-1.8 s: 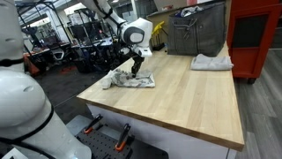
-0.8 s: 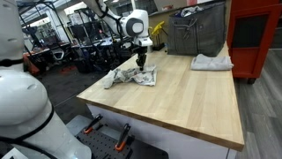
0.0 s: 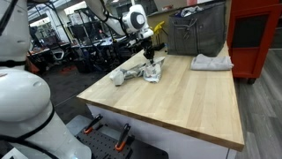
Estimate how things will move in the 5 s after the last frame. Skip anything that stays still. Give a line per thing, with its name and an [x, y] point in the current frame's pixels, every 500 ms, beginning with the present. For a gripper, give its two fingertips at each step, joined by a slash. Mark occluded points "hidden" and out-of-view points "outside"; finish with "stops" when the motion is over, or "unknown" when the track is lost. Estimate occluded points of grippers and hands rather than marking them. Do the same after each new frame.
gripper: [153, 63]/[153, 63] [157, 62]/[158, 61] [144, 68]/[146, 64] [133, 68]/[133, 62] [129, 73]/[127, 67] [126, 75]/[127, 69] [123, 74]/[126, 70] [124, 75]/[127, 72] [122, 75]/[128, 71] [123, 77]/[126, 74] [126, 75]/[126, 75]

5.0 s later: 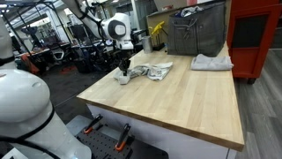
patterned dish towel: [143, 72] [140, 73] [135, 74] [129, 75] [124, 76] [121, 79] stops
gripper: [126, 75]/[126, 75] [113, 77]/[113, 77] [96, 74]/[96, 74] [86, 73]/[86, 73] [80, 72]/[80, 72] [81, 70]/[79, 68] [93, 66]/[91, 63] [113, 67]/[113, 62] [129, 71]/[132, 64] [139, 72]/[142, 64] [142, 74]/[145, 67]

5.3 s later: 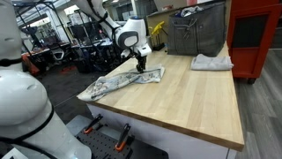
gripper: [142, 74]/[144, 69] [145, 70]/[145, 70] [141, 62]/[141, 62] [138, 56]/[138, 54] [140, 60]/[139, 55] [144, 66]/[146, 60] [146, 65]/[149, 60] [149, 68]/[151, 65] [151, 67]/[151, 66] [150, 65]/[150, 64] [151, 62]/[151, 61]

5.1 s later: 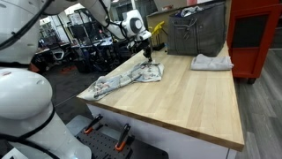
gripper: [151, 61]/[151, 61] [150, 57]/[150, 57] [147, 52]/[147, 50] [145, 62]/[147, 57] [145, 65]/[146, 62] [128, 65]/[129, 60] [114, 67]/[114, 62] [107, 72]/[107, 69] [107, 78]/[107, 77] [108, 81]/[108, 81] [107, 82]/[107, 82]

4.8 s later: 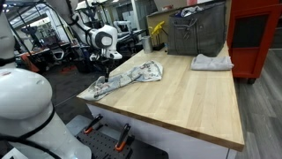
gripper: [107, 82]/[107, 82] [106, 81]/[106, 81] [104, 80]/[104, 80] [105, 78]/[105, 78] [109, 72]/[109, 72] [112, 81]/[112, 81] [111, 81]/[111, 81] [108, 79]/[108, 79] [106, 78]/[106, 78] [108, 76]/[108, 76] [117, 68]/[117, 68]

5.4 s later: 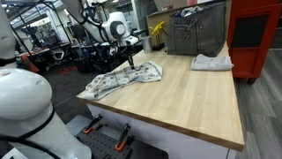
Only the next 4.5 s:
patterned dish towel: [121, 79] [121, 79] [125, 78] [133, 77] [139, 76] stops
gripper: [133, 69]/[133, 69] [149, 72]/[149, 72] [153, 71]/[153, 70] [165, 69]/[165, 69] [173, 70]/[173, 70] [175, 71]/[175, 71] [161, 74]/[161, 74] [149, 79]/[149, 79] [150, 79]/[150, 79] [157, 76]/[157, 76]

